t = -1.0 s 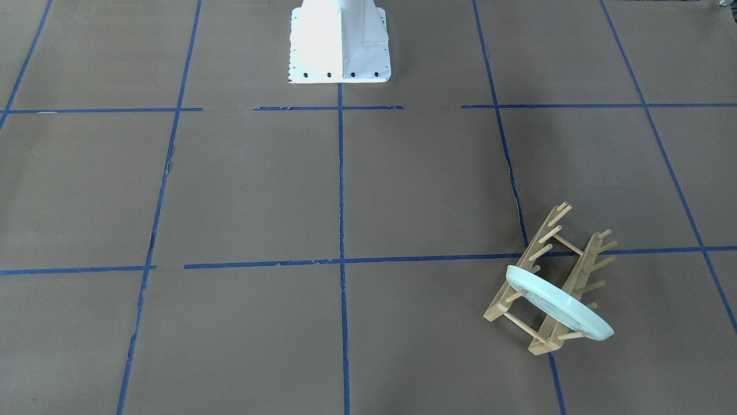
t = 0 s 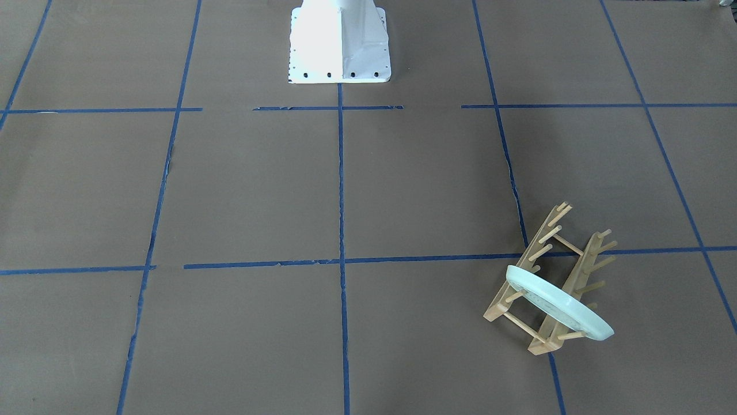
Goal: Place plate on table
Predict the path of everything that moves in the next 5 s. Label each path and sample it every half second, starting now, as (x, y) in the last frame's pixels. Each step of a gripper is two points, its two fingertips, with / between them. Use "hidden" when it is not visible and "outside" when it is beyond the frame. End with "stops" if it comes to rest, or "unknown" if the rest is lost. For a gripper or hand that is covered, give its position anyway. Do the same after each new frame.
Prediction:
light blue plate: (560, 303) (560, 303) (560, 303) (560, 303) (560, 303) (560, 303) (561, 304) (564, 306) (567, 309) (556, 282) (542, 250)
robot's left gripper: outside outside outside (699, 221)/(669, 211) (582, 236)/(570, 237) (568, 265)/(563, 270) (569, 289)/(566, 299) (580, 305)/(579, 314) (577, 311)/(577, 313) (593, 302)/(593, 302) (575, 247)/(575, 247)

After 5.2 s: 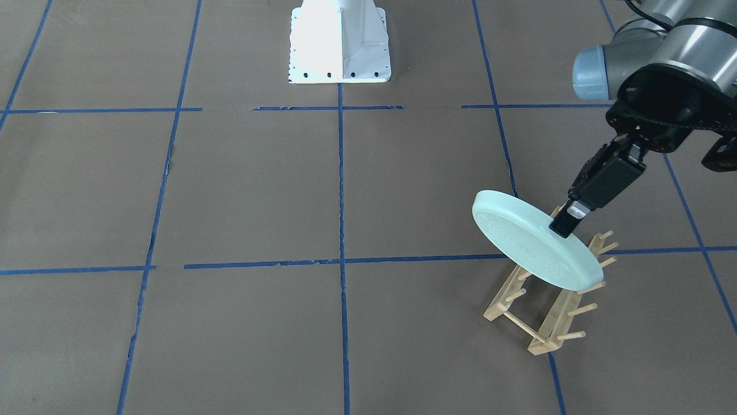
light blue plate: (538, 240) (495, 215) (455, 193) (438, 194) stops
robot's left gripper: (554, 233)/(554, 234) (438, 226)/(438, 226) (423, 197)/(422, 197) (418, 181)/(410, 184) (452, 177)/(411, 181) (625, 199)/(567, 191) outside outside outside stops

